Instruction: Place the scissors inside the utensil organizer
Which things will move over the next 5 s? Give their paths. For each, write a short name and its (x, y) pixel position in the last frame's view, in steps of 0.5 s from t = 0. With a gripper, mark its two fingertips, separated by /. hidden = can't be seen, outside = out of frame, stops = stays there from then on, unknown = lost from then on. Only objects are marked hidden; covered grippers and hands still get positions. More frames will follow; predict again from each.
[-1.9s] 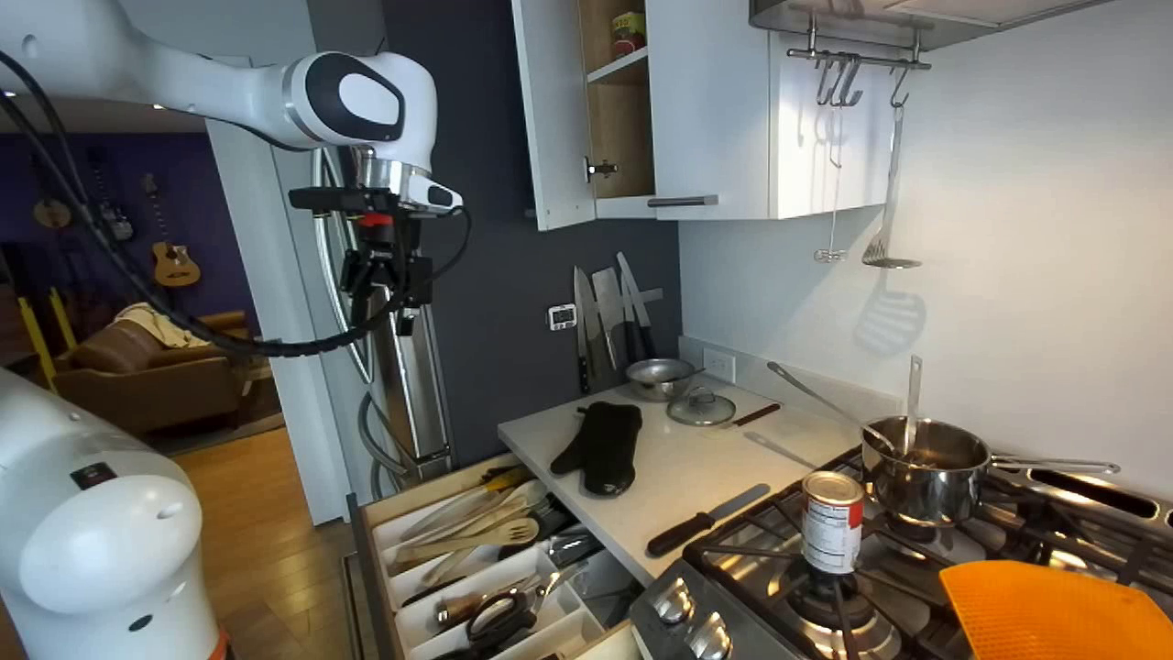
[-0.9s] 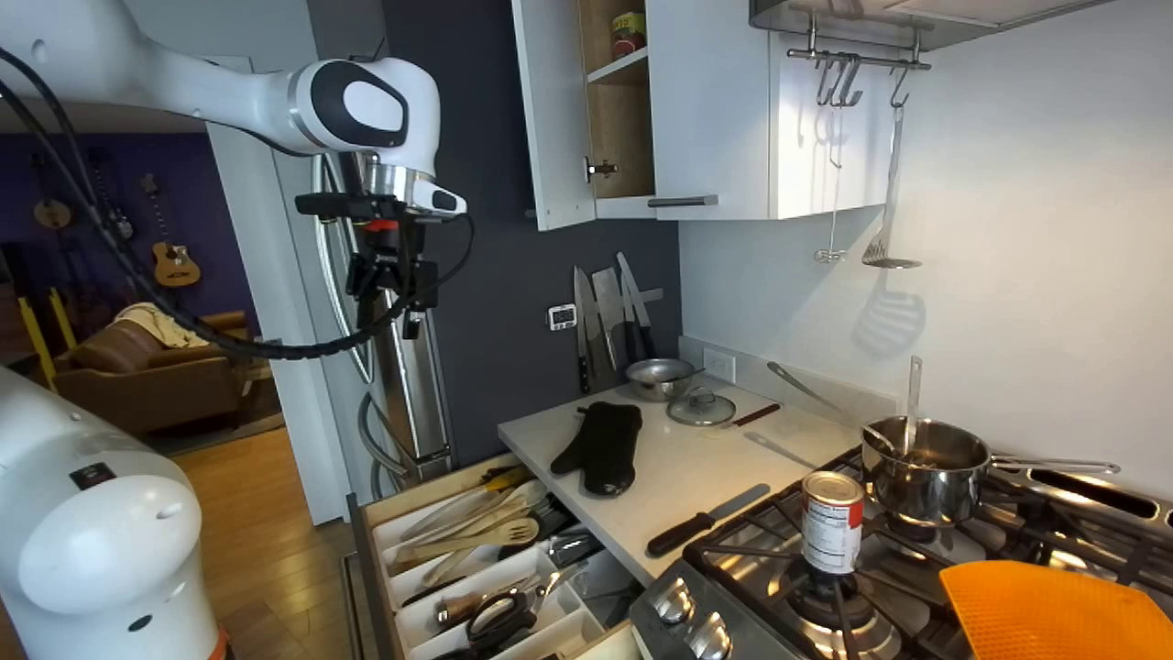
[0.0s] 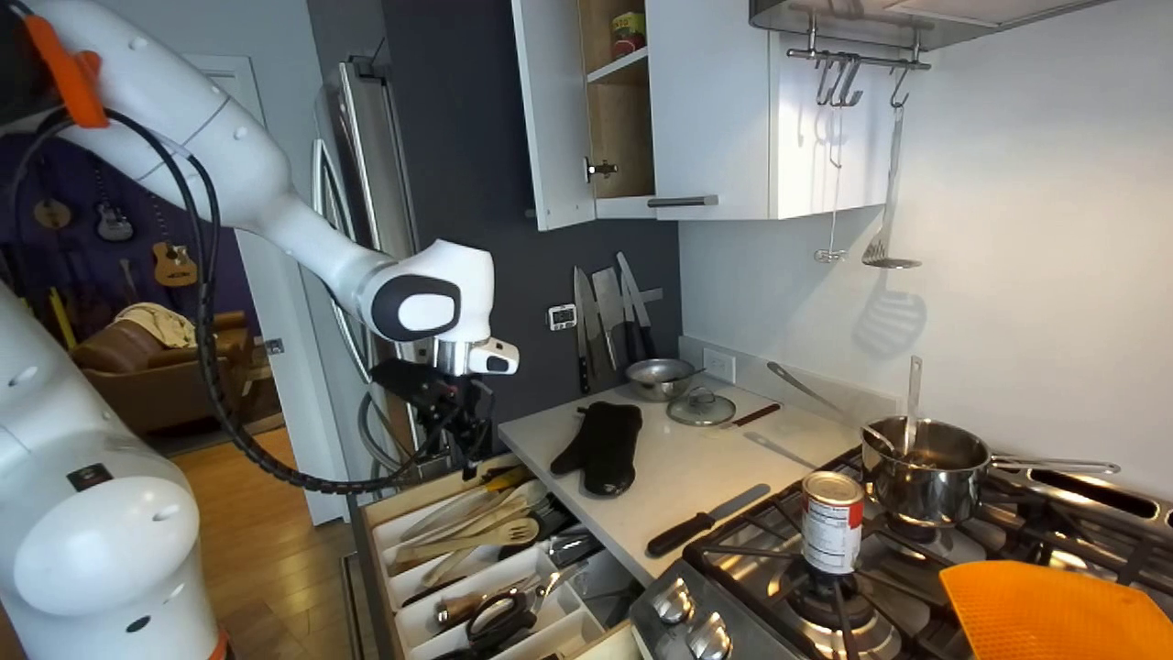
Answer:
gripper: (469, 479)/(435, 456) (467, 533)/(435, 502) (469, 535)/(437, 504) (487, 541)/(452, 510) (493, 573)/(462, 539) (503, 593)/(474, 557) (503, 607)/(479, 573) (499, 606)/(488, 587) (498, 602)/(496, 597) stops

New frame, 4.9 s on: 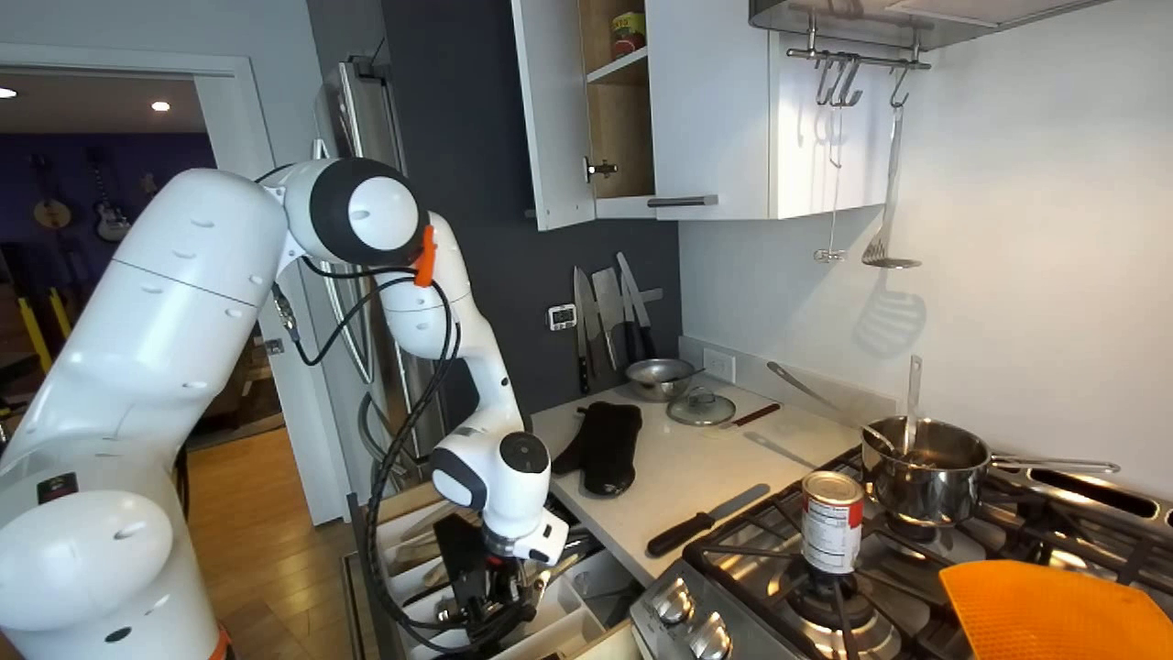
gripper: (496, 599)/(495, 595) (485, 607)/(484, 602) (479, 618)/(479, 613) (476, 621)/(476, 616) (483, 630)/(479, 599) (495, 604)/(483, 560) (521, 603)/(508, 561) (533, 595)/(525, 571) (527, 616)/(526, 615) stops

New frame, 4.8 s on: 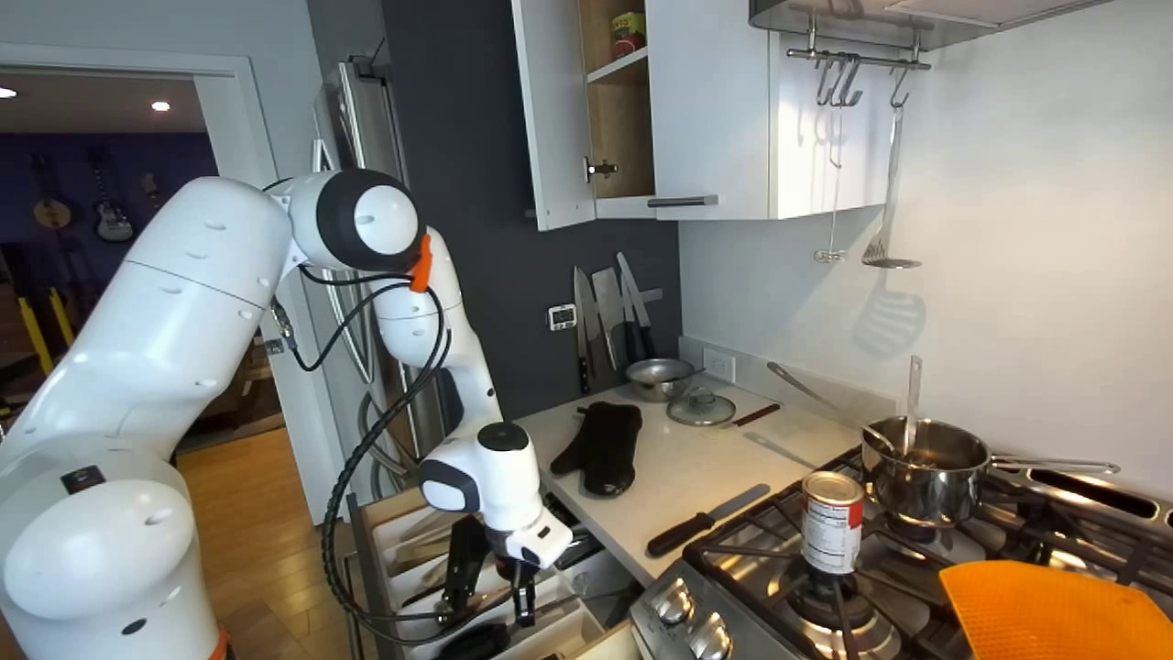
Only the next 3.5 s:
gripper: (528, 623)/(528, 623) (525, 623)/(525, 623) (517, 625)/(517, 625) (520, 616)/(520, 616) (508, 586)/(506, 580) (505, 562)/(491, 539) (547, 511)/(522, 490) (548, 478)/(522, 460)

